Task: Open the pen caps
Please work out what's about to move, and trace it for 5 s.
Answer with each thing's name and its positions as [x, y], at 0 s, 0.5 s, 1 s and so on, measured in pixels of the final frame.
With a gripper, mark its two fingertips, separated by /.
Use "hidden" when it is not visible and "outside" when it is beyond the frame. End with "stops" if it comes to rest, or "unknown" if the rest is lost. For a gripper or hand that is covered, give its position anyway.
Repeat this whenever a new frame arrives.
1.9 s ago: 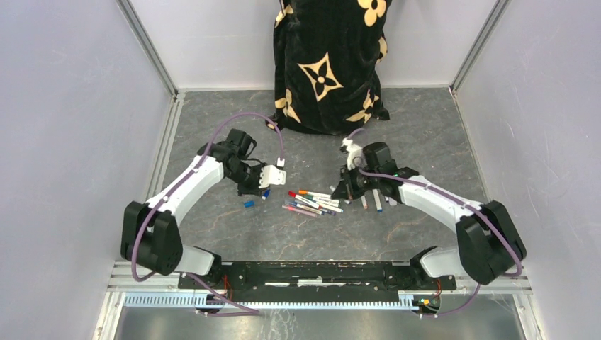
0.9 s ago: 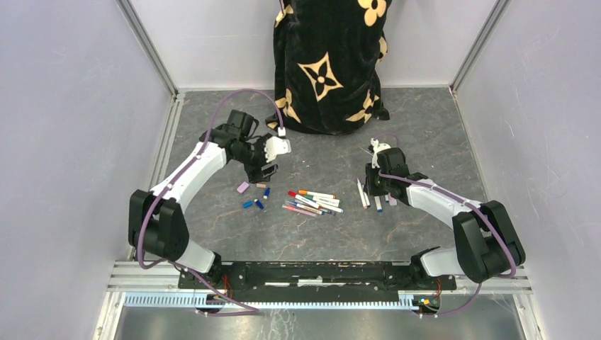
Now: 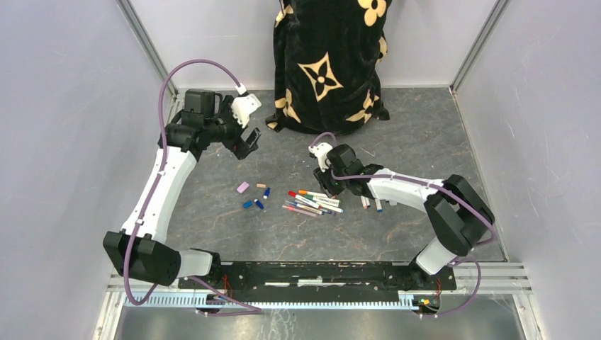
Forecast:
white marker with orange tip: [316, 194] [316, 194] [317, 190] [307, 187] [296, 195] [297, 199] [296, 198] [292, 192] [305, 205] [303, 200] [303, 195]
orange pen cap: [303, 192] [303, 192] [305, 183] [295, 178] [282, 187] [281, 191] [280, 192] [277, 186] [290, 200] [289, 197] hidden
robot's left gripper: [240, 125]/[257, 146] [244, 131]/[260, 152] [248, 136]/[261, 158] [262, 164]/[264, 189] [278, 175]/[275, 200] [281, 189]/[279, 197] [280, 197]/[279, 200] [273, 191]/[272, 194] [256, 176]/[256, 178] [282, 191]/[276, 207] [282, 198]/[281, 200]
robot's right gripper: [322, 189]/[329, 183] [323, 195]/[328, 190] [323, 191]/[323, 191] [313, 179]/[313, 179] [301, 197]/[301, 197] [298, 198]/[298, 198] [290, 198]/[292, 196] [287, 192]/[287, 192] [304, 206]/[304, 206] [291, 199]/[291, 199] [289, 199]/[290, 199]

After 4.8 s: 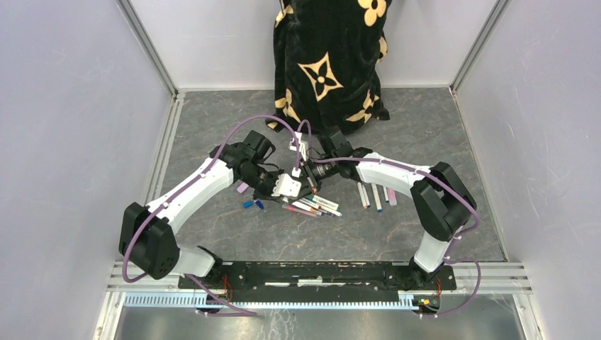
white marker with orange tip: [303, 196] [303, 193] [309, 189] [339, 188] [378, 186] [380, 188] [379, 189] hidden hidden [378, 190] [378, 190]
white marker with green tip: [322, 200] [322, 200] [322, 200] [322, 200] [322, 200] [322, 200] [322, 200] [323, 199] [324, 194] [326, 191] [331, 188]
green pen cap: [309, 195] [309, 195] [309, 195] [309, 195] [309, 195] [309, 195] [309, 195] [310, 193] [312, 187] [315, 183] [319, 180]
white marker with teal tip: [320, 203] [320, 203] [320, 203] [320, 203] [320, 203] [320, 203] [320, 203] [321, 202] [322, 199] [324, 195] [328, 190]
teal pen cap: hidden hidden [307, 197] [307, 197] [307, 197] [307, 197] [307, 197] [308, 196] [312, 191] [314, 187] [318, 182]
robot's left gripper: [283, 198]/[281, 201] [282, 198]/[281, 200] [275, 186]/[274, 188] [267, 177]/[267, 179] [266, 186]/[266, 190] [266, 162]/[270, 184] [248, 125]/[263, 147] [246, 133]/[261, 154] [249, 140]/[263, 161] [252, 143]/[264, 165] [252, 145]/[264, 166]
robot's right gripper: [290, 199]/[290, 199] [285, 202]/[286, 201] [294, 199]/[294, 199] [328, 188]/[328, 188] [374, 175]/[374, 175] [377, 179]/[381, 178] [361, 175]/[370, 172] [321, 198]/[326, 193] [323, 194]/[326, 191] [323, 192]/[326, 188] [328, 189]/[328, 189]

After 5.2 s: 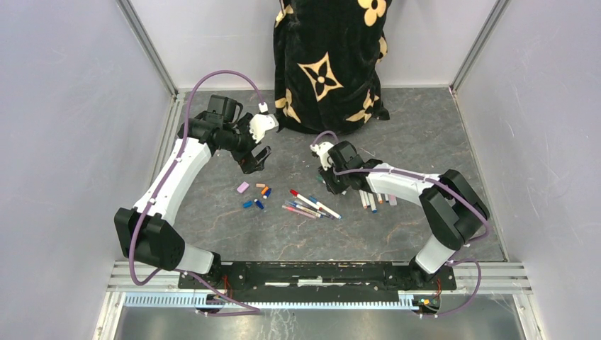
white marker with green tip: [333, 186] [337, 174] [337, 175] [328, 181] [304, 188] [301, 196] [302, 197] [305, 195] [322, 194] [347, 191] [359, 195]
green pen cap: [322, 178] [326, 167] [326, 168] [318, 172] [290, 181] [285, 190] [283, 190] [282, 191] hidden hidden hidden
robot's left gripper: [252, 145]/[263, 167] [253, 147]/[264, 169] [253, 149]/[263, 171] [264, 160]/[268, 184] [285, 170]/[280, 197] [284, 183]/[280, 197] [282, 193]/[282, 195] [282, 194]/[281, 195] [263, 179]/[263, 180] [261, 190]/[261, 193] [263, 180]/[263, 193]
robot's right gripper: [329, 187]/[332, 185] [332, 167]/[342, 160] [335, 173]/[338, 171] [328, 178]/[328, 178] [299, 189]/[299, 189] [294, 192]/[294, 192] [292, 194]/[293, 193] [287, 197]/[287, 197] [312, 195]/[312, 195] [344, 188]/[344, 188] [352, 189]/[356, 188]

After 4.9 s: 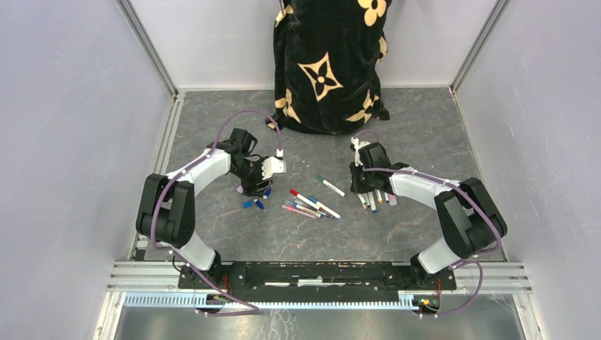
white marker with teal tip: [331, 186] [331, 186] [331, 186] [331, 186] [331, 186] [331, 186] [316, 186] [300, 197] stops
teal pen cap: [320, 178] [320, 178] [320, 178] [320, 178] [320, 178] [321, 177] [304, 177] [287, 189] [284, 191] [284, 192] hidden
robot's left gripper: [262, 182]/[263, 196] [267, 160]/[268, 175] [265, 163]/[267, 178] [265, 161]/[266, 176] [261, 156]/[264, 172] [260, 149]/[264, 172] [275, 163]/[273, 187] [284, 179]/[278, 200] [286, 189]/[283, 198] [284, 195]/[283, 197] [282, 195]/[281, 197]
robot's right gripper: [353, 189]/[356, 188] [354, 188]/[358, 187] [364, 191]/[367, 190] [358, 190]/[366, 188] [334, 180]/[344, 175] [333, 186]/[335, 184] [317, 187]/[317, 187] [302, 197]/[302, 197] [299, 197]/[299, 197] [294, 197]/[296, 195] [293, 198]/[293, 198]

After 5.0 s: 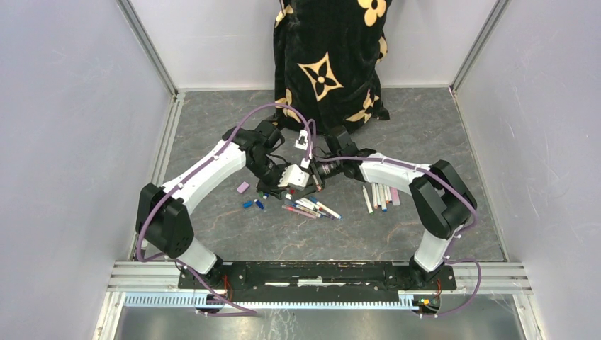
white marker with teal tip: [300, 199] [315, 217] [377, 182] [390, 189] [391, 189] [393, 189] [403, 194] [399, 200] hidden hidden hidden
pink highlighter: [394, 193] [394, 193] [394, 193] [395, 193] [396, 193] [399, 193] [408, 193] hidden hidden hidden hidden
robot's left gripper: [282, 195]/[281, 197] [259, 163]/[259, 166] [274, 181]/[273, 183] [276, 175]/[275, 187] [276, 151]/[280, 173] [270, 131]/[276, 155] [269, 133]/[275, 157] [257, 121]/[268, 145] [251, 119]/[264, 144] [253, 123]/[265, 147] [254, 129]/[265, 154]
robot's right gripper: [293, 198]/[293, 198] [311, 214]/[311, 214] [370, 176]/[370, 176] [394, 184]/[394, 184] [390, 185]/[390, 185] [395, 185]/[395, 185] [400, 191]/[407, 190] [370, 186]/[380, 183] [358, 202]/[365, 199] [333, 201]/[340, 197] [329, 208]/[336, 203]

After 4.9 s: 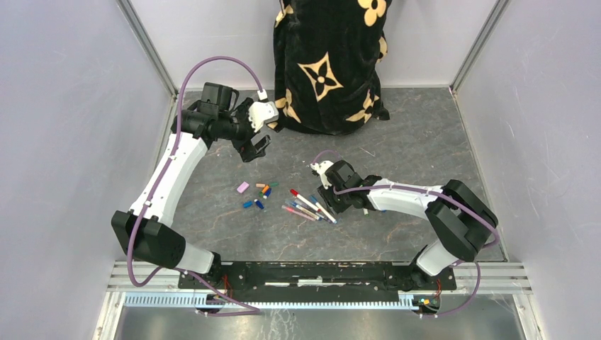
white marker with light blue tip: [324, 210] [324, 210] [327, 208] [320, 199] [306, 203] [300, 209] [301, 203] [301, 202] [326, 214] [376, 196] [402, 189]
light blue pen cap: [314, 200] [314, 200] [317, 198] [309, 189] [292, 195] [285, 202] hidden hidden hidden hidden hidden
robot's left gripper: [254, 129]/[265, 153] [254, 131]/[265, 155] [254, 132]/[265, 156] [262, 154]/[265, 179] [287, 182]/[280, 207] [288, 187]/[282, 204] [286, 199]/[286, 199] [287, 199]/[286, 199] [268, 173]/[268, 174] [276, 175]/[276, 179] [278, 168]/[279, 180]
robot's right gripper: [329, 208]/[335, 203] [322, 203]/[329, 197] [325, 210]/[330, 205] [328, 203]/[328, 203] [305, 204]/[305, 204] [298, 206]/[298, 206] [296, 202]/[297, 201] [293, 204]/[294, 204] [320, 214]/[321, 213] [371, 187]/[373, 186] [389, 185]/[391, 185]

